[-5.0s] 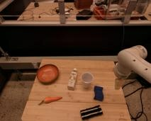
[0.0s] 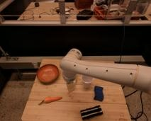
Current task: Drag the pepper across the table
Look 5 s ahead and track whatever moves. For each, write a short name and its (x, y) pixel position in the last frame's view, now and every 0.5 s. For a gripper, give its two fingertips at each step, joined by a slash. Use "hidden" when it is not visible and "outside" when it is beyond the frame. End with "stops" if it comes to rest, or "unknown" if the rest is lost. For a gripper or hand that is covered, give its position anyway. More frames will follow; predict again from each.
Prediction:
robot's right gripper: (69, 90)/(62, 74) (67, 91)/(59, 76) (64, 92)/(55, 78) (62, 93)/(53, 79) (60, 95)/(49, 82) (58, 97)/(47, 85) (57, 99)/(47, 87) (57, 100)/(46, 89) (56, 101)/(45, 89) (56, 101)/(45, 90) (55, 100)/(46, 91)

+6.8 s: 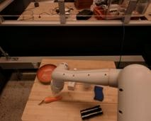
orange pepper: (51, 100) (51, 100) (51, 100) (51, 100) (51, 100) (51, 100) (50, 99) (50, 99) (49, 99) (51, 99) (55, 98)
robot's right gripper: (53, 94)/(52, 92) (53, 99)/(45, 90) (53, 101)/(42, 89) (52, 102)/(42, 90) (52, 103)/(43, 91) (50, 103)/(43, 93) (49, 102)/(43, 94) (50, 102)/(43, 93) (52, 102)/(46, 94) (50, 99)/(48, 96) (54, 97)/(53, 96)

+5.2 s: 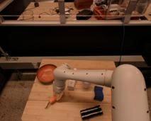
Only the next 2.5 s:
orange pepper: (55, 98) (59, 99) (60, 100) (62, 101) (64, 101) (66, 102)
robot's right gripper: (55, 97)/(54, 96) (58, 97)/(57, 96) (59, 99)/(58, 98) (61, 99)/(60, 99) (63, 100)/(62, 99) (65, 101)/(64, 100)

